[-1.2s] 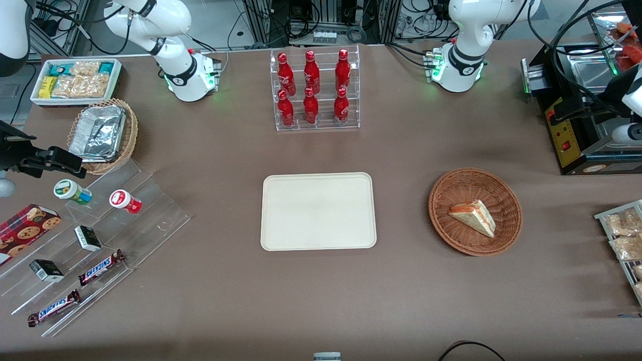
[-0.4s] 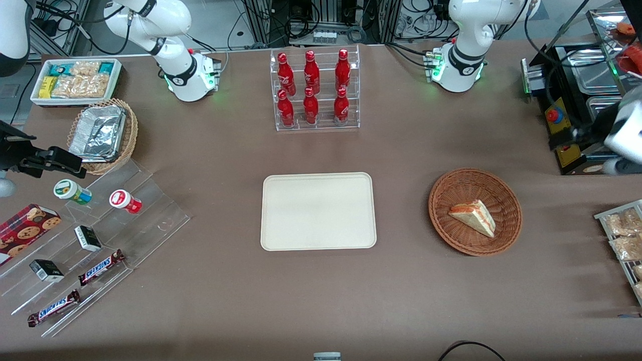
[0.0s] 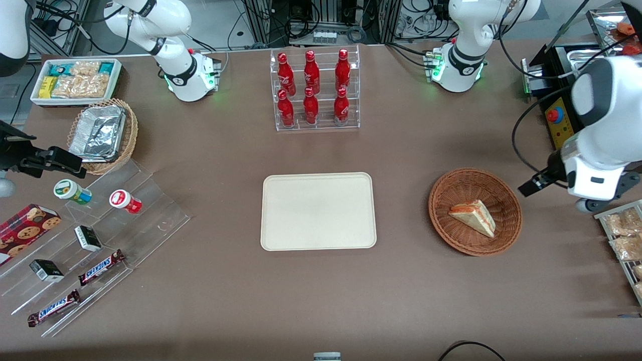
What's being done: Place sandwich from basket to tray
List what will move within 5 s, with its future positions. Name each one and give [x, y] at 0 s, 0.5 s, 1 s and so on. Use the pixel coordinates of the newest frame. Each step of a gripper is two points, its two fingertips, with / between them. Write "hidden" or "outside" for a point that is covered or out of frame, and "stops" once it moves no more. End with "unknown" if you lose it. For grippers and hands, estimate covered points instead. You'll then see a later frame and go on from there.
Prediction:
triangular sandwich: [475, 217] [475, 217] [475, 217] [475, 217] [475, 217] [476, 206] [466, 192] [403, 184] [341, 194] [318, 201] [317, 210]
gripper: [523, 189]/[551, 171] [494, 209]/[510, 188] [478, 210]/[492, 188] [472, 215]/[486, 194] [471, 217]/[479, 204] [477, 215]/[479, 211] [470, 185]/[473, 182] [398, 167]/[402, 165] [331, 174]/[336, 173] [314, 184]/[319, 184] [315, 197]/[319, 197]

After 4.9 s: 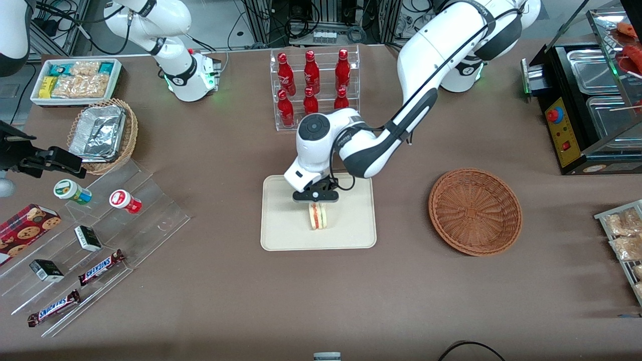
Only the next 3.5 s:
gripper: [315, 195]/[319, 195] [314, 200]/[323, 200] [305, 197]/[333, 194] [357, 186]/[388, 172] [421, 189]/[452, 169] [486, 174]/[525, 158] [538, 142]/[581, 139] unknown

